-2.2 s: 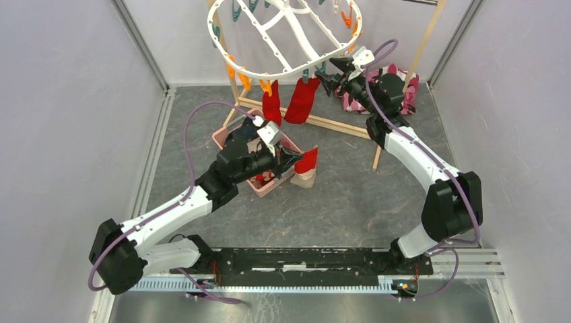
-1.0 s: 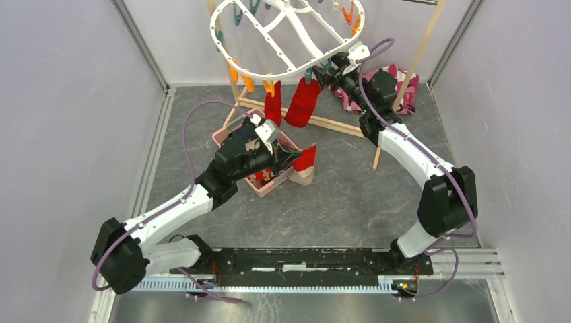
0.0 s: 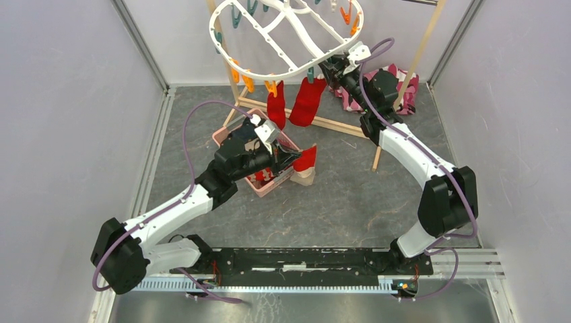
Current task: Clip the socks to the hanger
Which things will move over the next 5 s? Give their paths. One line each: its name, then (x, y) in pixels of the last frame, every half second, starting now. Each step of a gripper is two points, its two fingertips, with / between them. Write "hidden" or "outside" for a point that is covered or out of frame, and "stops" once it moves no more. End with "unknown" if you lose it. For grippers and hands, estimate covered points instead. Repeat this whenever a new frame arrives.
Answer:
red and beige sock: (304, 166) (317, 158) (322, 140) (320, 128) (322, 122) (327, 118) (326, 115) (320, 113) (319, 116) (323, 124) (326, 134)
red sock: (277, 105) (268, 107) (266, 108) (265, 108) (265, 108) (266, 109) (267, 109) (266, 110) (266, 110) (267, 112) (268, 116)
robot's left gripper: (301, 153)/(301, 153) (310, 147)/(310, 147) (318, 128)/(318, 128) (320, 108)/(320, 108) (321, 108)/(321, 108) (322, 104)/(322, 104) (322, 97)/(322, 97) (320, 101)/(320, 101) (317, 97)/(317, 97) (314, 113)/(314, 113) (319, 128)/(319, 128)
robot's right gripper: (319, 58)/(324, 54) (314, 58)/(319, 53) (311, 70)/(315, 67) (310, 74)/(313, 71) (309, 75)/(312, 73) stops

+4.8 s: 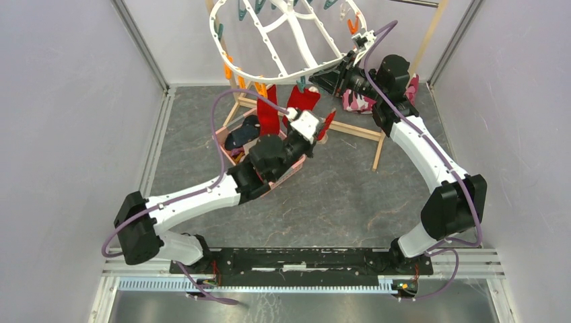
red and beige sock: (325, 128) (324, 138) (321, 144) (319, 151) (322, 162) (324, 161) (326, 152) (322, 144) (312, 137) (309, 139) (309, 144)
white round clip hanger: (288, 19) (287, 19) (286, 20) (289, 23) (293, 29) (295, 33) (295, 37) (294, 39) (294, 41) (294, 36) (295, 25)
red sock: (268, 112) (269, 117) (269, 119) (273, 116) (281, 115) (289, 115) (296, 115) (302, 115) (306, 114) (294, 115) (274, 117)
red sock: (301, 108) (301, 110) (302, 113) (309, 112) (319, 110) (325, 108) (329, 106) (332, 104) (335, 101) (325, 105) (309, 110)
robot's left gripper: (323, 122)/(323, 122) (327, 128)/(327, 128) (327, 131)/(327, 131) (324, 127)/(324, 127) (327, 155)/(327, 155) (325, 151)/(325, 151) (331, 139)/(331, 139) (320, 124)/(320, 124) (309, 121)/(309, 121) (306, 122)/(306, 122) (305, 129)/(305, 129)
robot's right gripper: (310, 78)/(313, 75) (311, 80)/(313, 77) (311, 83)/(314, 81) (309, 87)/(315, 81) (322, 99)/(333, 87) (337, 118)/(346, 97) (350, 106)/(360, 80) (359, 60)/(371, 36) (351, 56)/(360, 34) (342, 58)/(345, 46) (330, 73)/(332, 62)

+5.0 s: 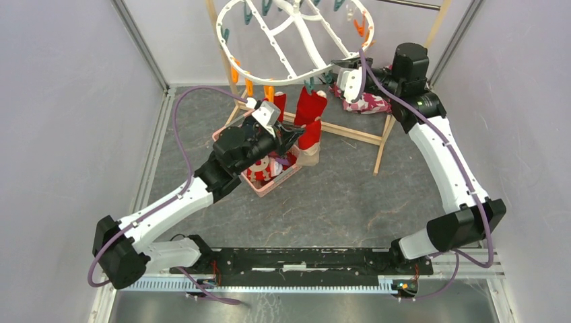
red and beige sock: (309, 145) (308, 144) (309, 145) (306, 145) (303, 146) (309, 148) (315, 150) (316, 145) (317, 144) (322, 140) (326, 137)
red sock: (274, 117) (250, 101) (232, 82) (238, 83) (245, 85) (248, 89) (251, 93) (253, 98) (254, 100) stops
red sock: (309, 110) (287, 106) (263, 100) (268, 102) (273, 103) (277, 106) (280, 108) (282, 109) (285, 108) (288, 108) (291, 109)
robot's left gripper: (304, 129)/(304, 129) (306, 130)/(306, 130) (306, 130)/(306, 130) (305, 129)/(305, 129) (300, 132)/(300, 132) (300, 136)/(300, 136) (307, 137)/(307, 137) (309, 133)/(309, 133) (300, 127)/(306, 132) (294, 113)/(305, 121) (299, 97)/(316, 98)
robot's right gripper: (330, 73)/(332, 62) (326, 80)/(330, 63) (327, 85)/(330, 72) (326, 88)/(329, 74) (325, 92)/(330, 68) (332, 147)/(330, 117) (324, 145)/(327, 122) (319, 135)/(322, 124) (322, 128)/(322, 128) (328, 123)/(328, 123) (330, 122)/(330, 122)

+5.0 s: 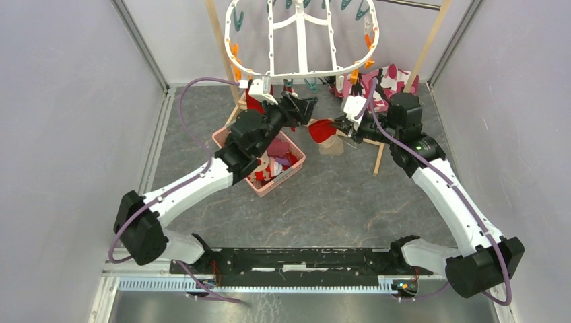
red sock: (255, 102) (251, 99) (248, 96) (243, 92) (241, 92) (241, 91) (243, 91) (242, 91) (242, 92) (240, 91) (237, 92)
red sock: (291, 109) (286, 108) (281, 108) (277, 107) stops
robot's left gripper: (298, 97)/(315, 97) (296, 89)/(316, 85) (292, 86)/(311, 83) (288, 83)/(308, 82) (285, 90)/(305, 90) (285, 84)/(302, 85) (290, 77)/(305, 78) (292, 75)/(306, 76) (294, 74)/(305, 75) (297, 73)/(303, 74) (298, 69)/(304, 69)

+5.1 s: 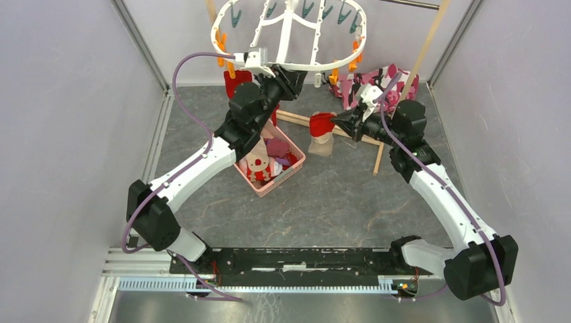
red and beige sock: (321, 134) (312, 129) (311, 109) (310, 109) (301, 114) (302, 111) (306, 106) (308, 103) (305, 107) stops
robot's right gripper: (331, 117)/(331, 117) (323, 113)/(323, 113) (319, 94)/(319, 94) (316, 93)/(316, 93) (305, 98)/(305, 98) (308, 90)/(308, 90) (306, 87)/(306, 87) (310, 85)/(310, 85) (307, 86)/(307, 86) (308, 90)/(308, 90) (311, 89)/(311, 89)

